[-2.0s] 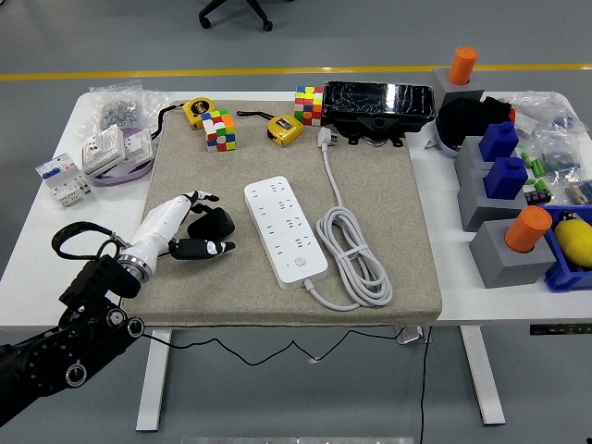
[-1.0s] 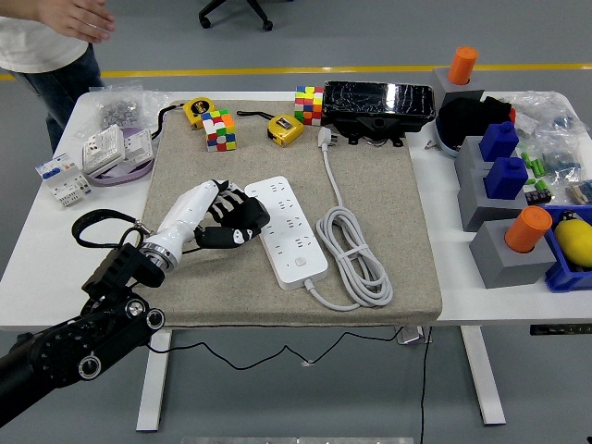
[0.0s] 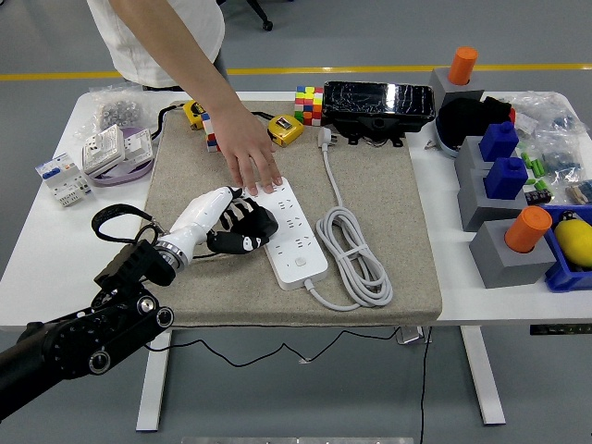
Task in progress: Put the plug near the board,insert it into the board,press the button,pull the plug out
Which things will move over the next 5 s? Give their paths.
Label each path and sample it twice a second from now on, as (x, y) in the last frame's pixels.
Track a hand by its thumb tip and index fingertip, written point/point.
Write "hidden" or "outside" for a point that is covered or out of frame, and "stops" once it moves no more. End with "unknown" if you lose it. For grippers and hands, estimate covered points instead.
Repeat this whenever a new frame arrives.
left robot hand: (266, 240)/(253, 203) (264, 242)/(251, 207) (263, 245)/(252, 210) (268, 236)/(258, 188) (263, 250)/(253, 208) (267, 259)/(258, 222) (282, 250)/(269, 211) (290, 243)/(277, 208) (305, 241)/(298, 209) (305, 283)/(308, 245) (295, 303)/(302, 250)

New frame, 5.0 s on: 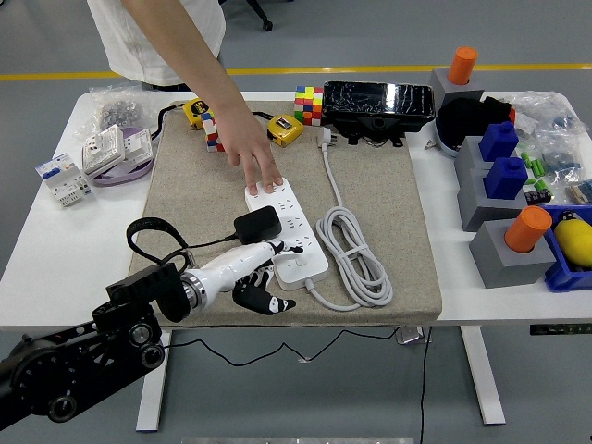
left robot hand: (295, 303)/(302, 250) (293, 308)/(301, 263) (301, 297)/(305, 257) (299, 254)/(297, 225) (302, 260)/(301, 233) (299, 287)/(303, 252) (295, 300)/(302, 259) (293, 306)/(301, 261) (298, 306)/(305, 259) (305, 268)/(307, 223) (290, 230)/(284, 192)

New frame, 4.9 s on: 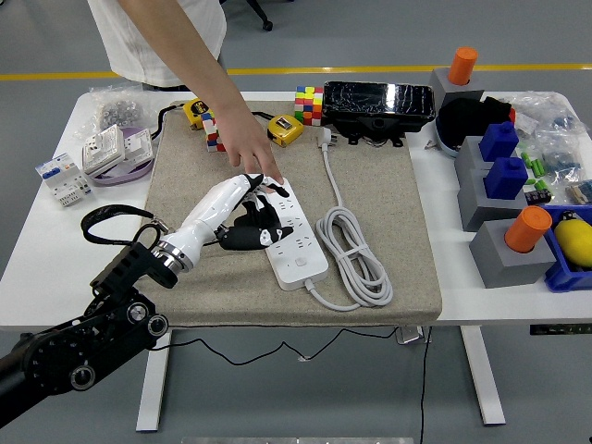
black power adapter plug: (258, 225) (258, 225) (258, 225) (260, 215) (235, 213) (215, 222) (209, 230) stops
left robot hand: (292, 229)/(288, 195) (278, 234)/(269, 179) (278, 245)/(266, 193) (275, 231)/(264, 190) (249, 226)/(237, 191) (227, 235)/(217, 192) (214, 226)/(198, 177) (200, 189)/(175, 142) (194, 150)/(169, 105) (188, 112)/(164, 66) (190, 101)/(167, 55)
human hand on the left: (269, 151)/(281, 183) (269, 151)/(281, 183) (269, 151)/(281, 183) (269, 151)/(281, 183) (271, 147)/(279, 178) (144, 76)/(145, 97) (29, 13)/(25, 27) outside outside outside outside
human hand on the right: outside outside outside outside outside outside (159, 16)/(165, 23) (0, 40)/(5, 47) outside outside outside

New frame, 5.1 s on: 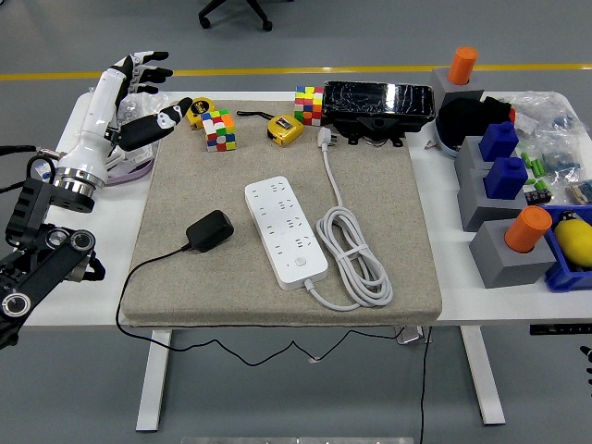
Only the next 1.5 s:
left robot hand: (191, 100)/(168, 55) (204, 138)/(184, 98) (208, 182)/(192, 146) (213, 190)/(196, 154)
right robot hand: (581, 347)/(586, 369) (584, 384)/(590, 409) (586, 423)/(590, 442) outside

